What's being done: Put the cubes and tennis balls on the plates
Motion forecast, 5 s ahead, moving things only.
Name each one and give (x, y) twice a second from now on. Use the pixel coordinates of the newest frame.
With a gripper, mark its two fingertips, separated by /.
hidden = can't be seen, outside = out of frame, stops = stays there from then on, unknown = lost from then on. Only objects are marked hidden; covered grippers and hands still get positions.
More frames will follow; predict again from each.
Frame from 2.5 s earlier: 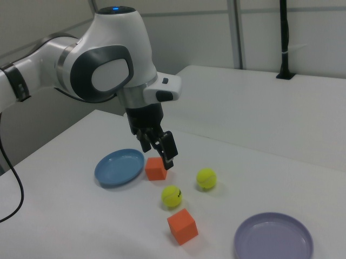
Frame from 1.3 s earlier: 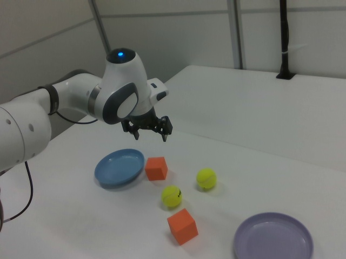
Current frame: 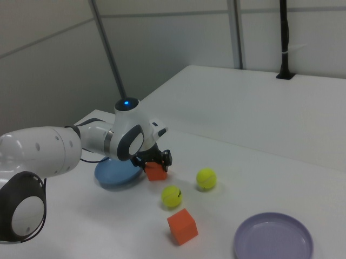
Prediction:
orange cube: (156, 168) (143, 163) (130, 158) (116, 152) (124, 163) hidden hidden hidden hidden hidden hidden
gripper: (167, 170)/(147, 170) (160, 153)/(145, 154) (127, 146)/(112, 148) (125, 151)/(109, 153) (124, 151)/(102, 152) (151, 159)/(133, 150) (189, 208)/(174, 189) (189, 229)/(175, 208) (192, 237)/(177, 216) (188, 232)/(173, 213) (189, 228)/(174, 208)

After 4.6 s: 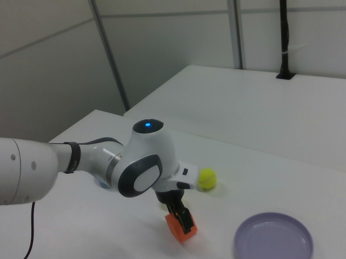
orange cube: (181, 225) (182, 226) (183, 227) (172, 206) (152, 169) (138, 154) (129, 154) (121, 155) stops
gripper: (188, 232)/(174, 213) (189, 228)/(174, 208) (186, 234)/(170, 215) (185, 233)/(174, 221) (165, 179)/(153, 171) (136, 157)/(124, 151) (127, 162)/(116, 157) (124, 159)/(112, 153) (125, 158)/(108, 151) (122, 142)/(105, 133) (165, 155)/(151, 141)

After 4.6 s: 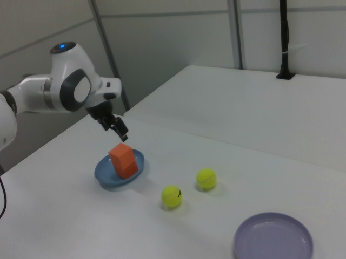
yellow tennis ball: (171, 196) (171, 196) (171, 196) (180, 194) (195, 191) (210, 188) (226, 208) (241, 229) (249, 240) stops
gripper: (126, 139)/(110, 129) (172, 166)/(159, 152) (176, 189)/(164, 174) (176, 201)/(164, 187) (180, 206)/(170, 195) (215, 200)/(205, 187) (255, 249)/(243, 231) (262, 255)/(247, 233) (244, 200)/(225, 179) (211, 173)/(193, 158) (214, 184)/(196, 170)

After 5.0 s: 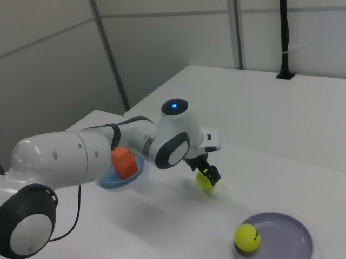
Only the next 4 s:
yellow tennis ball: (207, 179) (234, 184) (262, 190) (281, 207) (285, 234) (279, 241) (277, 246) stops
gripper: (214, 184)/(196, 170) (209, 186)/(196, 177) (236, 170)/(223, 159) (292, 230)/(278, 213) (289, 250)/(276, 232) (273, 230)/(253, 205) (203, 169)/(182, 151) (158, 148)/(137, 131) (158, 151)/(137, 135)

